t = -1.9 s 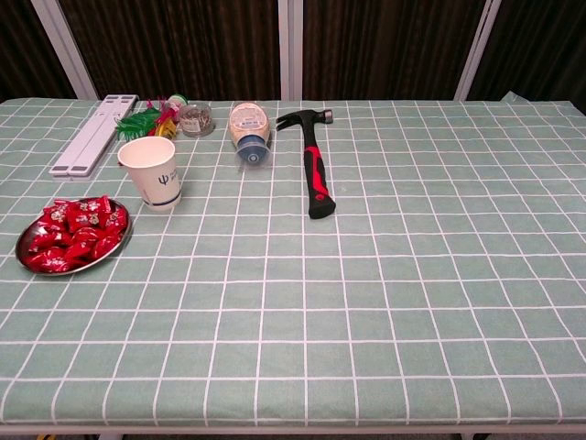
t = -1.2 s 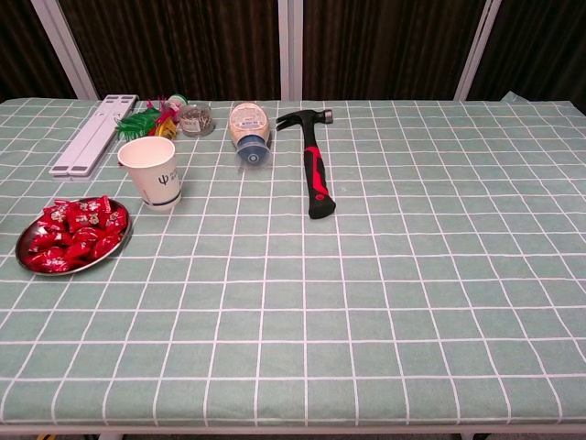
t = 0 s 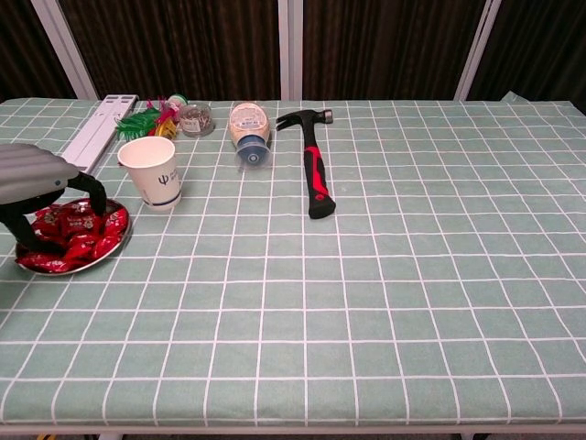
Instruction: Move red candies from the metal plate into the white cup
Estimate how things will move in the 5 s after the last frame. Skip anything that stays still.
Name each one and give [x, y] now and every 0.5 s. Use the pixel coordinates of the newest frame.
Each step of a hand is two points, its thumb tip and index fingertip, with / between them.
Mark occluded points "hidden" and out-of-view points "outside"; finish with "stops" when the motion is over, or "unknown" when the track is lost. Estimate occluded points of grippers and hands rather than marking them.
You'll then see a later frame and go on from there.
red wrapped candy: [81, 222] [82, 219] [86, 184] [112, 121] hidden hidden hidden hidden hidden hidden hidden
red wrapped candy: [51, 239] [51, 239] [51, 239] [51, 239] [51, 239] [51, 239] [51, 239] [52, 238] [57, 231] [56, 221] [53, 180]
red wrapped candy: [49, 219] [51, 215] [51, 220] [51, 219] [51, 219] [51, 219] [51, 219] [47, 219] [37, 220] [43, 217] [41, 232]
left robot hand: [64, 249]/[100, 214] [70, 236]/[94, 207] [87, 188]/[86, 179] [117, 130]/[115, 121] [138, 156]/[146, 134] [46, 180]/[74, 126] [36, 228]/[76, 193] [51, 239]/[85, 210] [53, 245]/[76, 219] [62, 235]/[78, 206] [59, 191]/[68, 176]

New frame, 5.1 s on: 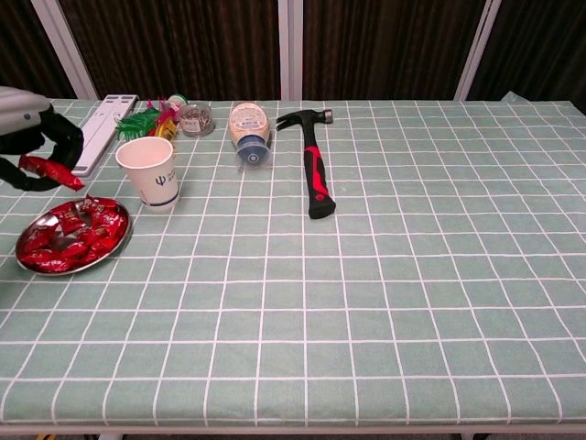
red wrapped candy: [52, 171] [119, 116] [136, 138] [144, 147] [144, 154] hidden hidden hidden hidden hidden hidden
red wrapped candy: [90, 236] [90, 236] [90, 236] [90, 236] [90, 236] [90, 236] [90, 236] [90, 236] [77, 240] [68, 240] [63, 234]
red wrapped candy: [108, 220] [108, 220] [108, 220] [108, 220] [108, 220] [108, 220] [108, 220] [108, 220] [102, 225] [93, 228] [87, 231]
red wrapped candy: [101, 206] [101, 206] [101, 206] [101, 206] [101, 206] [101, 206] [101, 206] [101, 206] [94, 212] [89, 214] [89, 213]
red wrapped candy: [40, 235] [40, 235] [40, 235] [40, 235] [40, 235] [40, 235] [40, 235] [40, 235] [43, 232] [45, 229] [50, 224]
left robot hand: [59, 182]/[66, 170] [124, 126]/[131, 114] [140, 148]/[149, 136] [136, 146]/[151, 134] [132, 135]/[138, 123] [64, 126]/[73, 98] [39, 220]/[55, 189] [80, 249]/[118, 217] [78, 256]/[114, 226] [78, 258]/[105, 232] [76, 253]/[90, 230]

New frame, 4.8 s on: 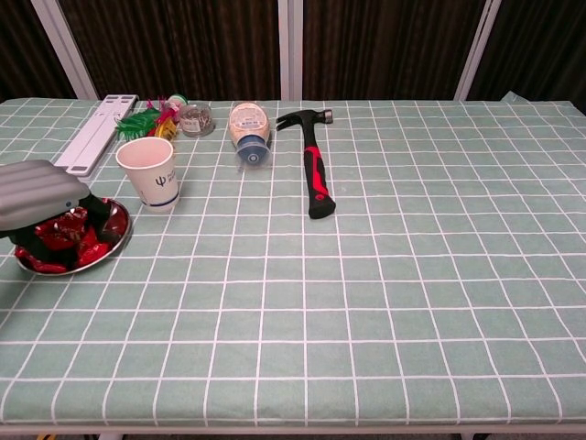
red wrapped candy: [64, 237] [61, 229] [83, 165] [116, 112] [131, 121] [136, 140] [144, 155] stops
red wrapped candy: [86, 229] [88, 233] [108, 170] [141, 117] [154, 127] [151, 145] [149, 159] hidden hidden hidden hidden
red wrapped candy: [88, 213] [90, 213] [93, 213] [96, 214] [96, 214] [96, 214] [96, 214] [96, 214] [96, 214] [93, 217] [79, 222]
red wrapped candy: [35, 257] [33, 253] [39, 250] [44, 248] [44, 248] [44, 248] [44, 248] [44, 248] [44, 248] [43, 250] [40, 253]
red wrapped candy: [48, 226] [53, 220] [57, 216] [60, 213] [60, 213] [60, 213] [60, 213] [60, 213] [60, 213] [56, 215] [48, 219]
left robot hand: [75, 257]/[97, 233] [77, 248]/[81, 226] [100, 184]/[98, 164] [134, 129]/[129, 111] [147, 139]/[144, 122] [144, 145]/[143, 134] [104, 140]/[109, 124] [39, 174]/[51, 139] [38, 232]/[62, 196] [65, 238]/[97, 207] [70, 239]/[91, 214]

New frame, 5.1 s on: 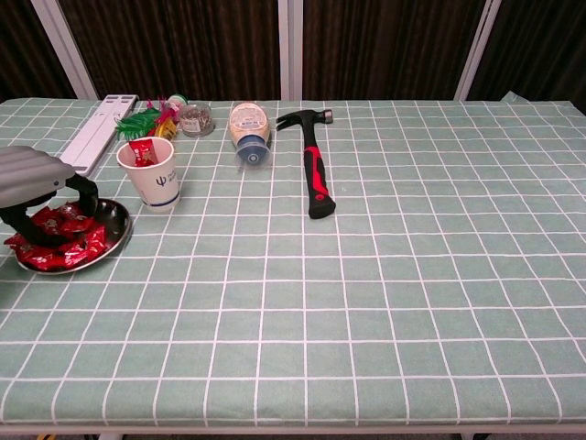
red wrapped candy: [76, 223] [64, 225] [68, 194] [123, 150] [148, 138] [147, 143] [156, 153] [160, 157] stops
left robot hand: [70, 238]/[88, 215] [75, 238]/[77, 224] [79, 203]/[71, 187] [133, 160]/[126, 143] [158, 148]/[155, 132] [152, 151]/[156, 138] [132, 143]/[141, 130] [49, 126]/[60, 93] [14, 236]/[30, 200] [51, 251]/[72, 219] [62, 247]/[70, 226]

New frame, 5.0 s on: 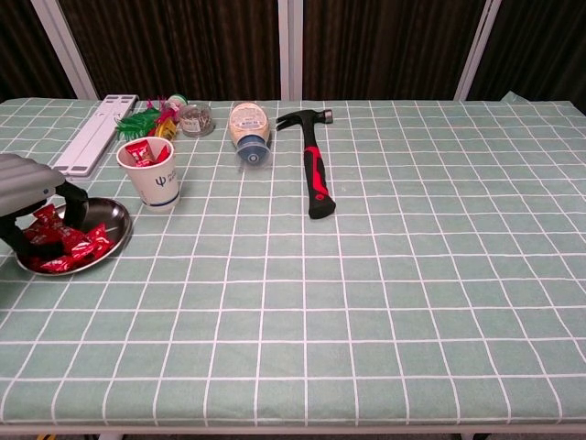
red wrapped candy: [70, 237] [64, 234] [72, 159] [133, 128] [156, 124] [146, 139] [145, 148] stops
red wrapped candy: [42, 255] [37, 255] [44, 178] [109, 153] [136, 149] [132, 162] stops
left robot hand: [62, 247]/[70, 226] [65, 244]/[68, 227] [76, 169]/[72, 152] [137, 139]/[133, 121] [161, 133]/[155, 116] [154, 145]/[150, 129] [152, 144]/[156, 134] [109, 118]/[112, 96] [26, 202]/[42, 170] [40, 232]/[58, 205] [54, 235]/[68, 212]

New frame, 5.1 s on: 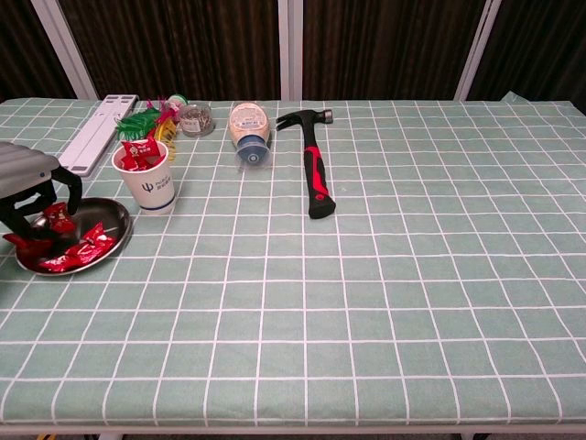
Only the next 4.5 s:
red wrapped candy: [59, 218] [55, 219] [55, 218] [52, 220] [51, 220] [56, 161] [136, 146] [143, 150] [143, 158] [143, 158]
left robot hand: [57, 236]/[70, 214] [49, 232]/[64, 214] [49, 229]/[68, 211] [53, 236]/[64, 221] [58, 231]/[62, 224] [62, 170]/[67, 165] [139, 155]/[143, 149] [146, 162]/[157, 157] [124, 151]/[152, 130] outside

